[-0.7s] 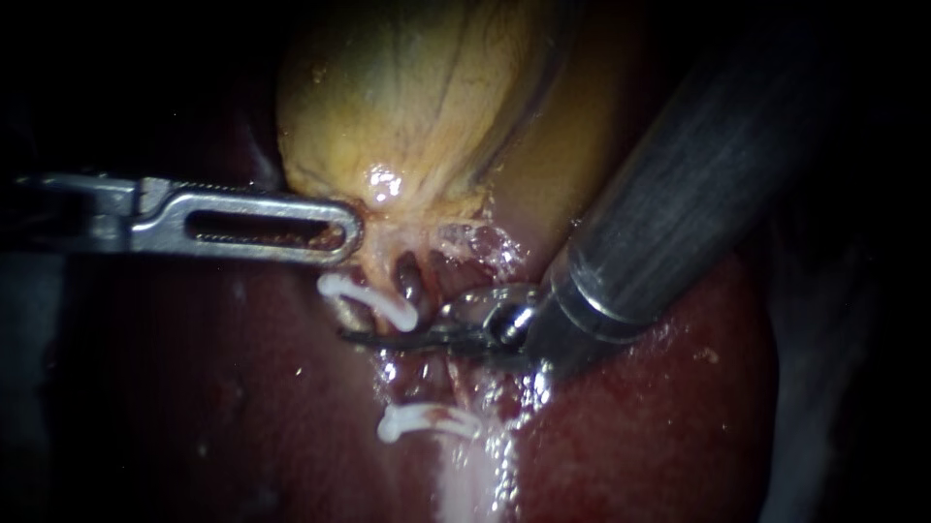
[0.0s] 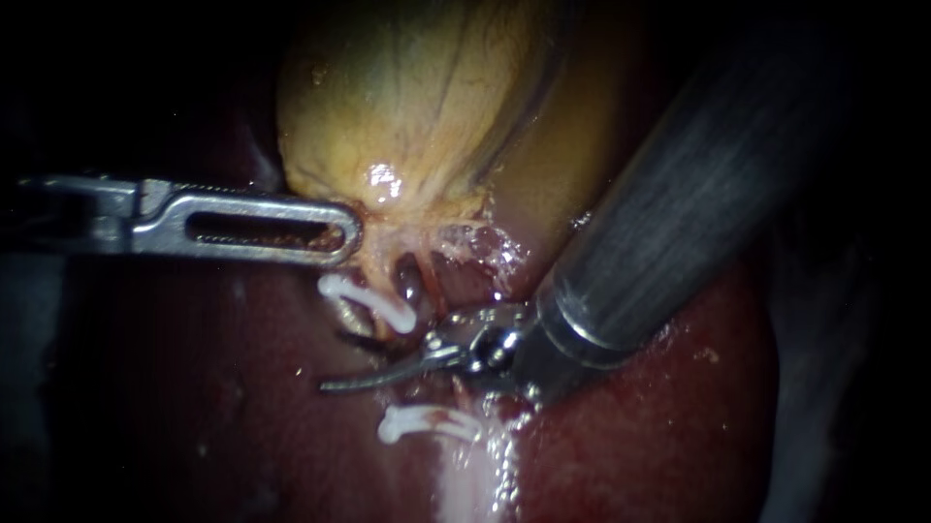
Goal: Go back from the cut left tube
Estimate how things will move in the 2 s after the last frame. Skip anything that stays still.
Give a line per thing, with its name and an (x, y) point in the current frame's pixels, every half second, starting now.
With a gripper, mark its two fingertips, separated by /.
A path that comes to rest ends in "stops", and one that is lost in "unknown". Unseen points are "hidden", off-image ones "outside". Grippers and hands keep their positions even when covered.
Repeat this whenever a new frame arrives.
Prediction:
white surgical clip: (370, 299) (370, 299) (370, 299) (370, 299) (390, 320)
left gripper: (362, 235)/(356, 224) (361, 235)/(355, 224) (359, 234)/(354, 222) (360, 234)/(355, 222) (387, 267)/(381, 254)
right gripper: (319, 388)/(349, 340) (342, 430)/(382, 378) (447, 422)/(458, 352) (554, 386)/(536, 300) (572, 361)/(553, 272)

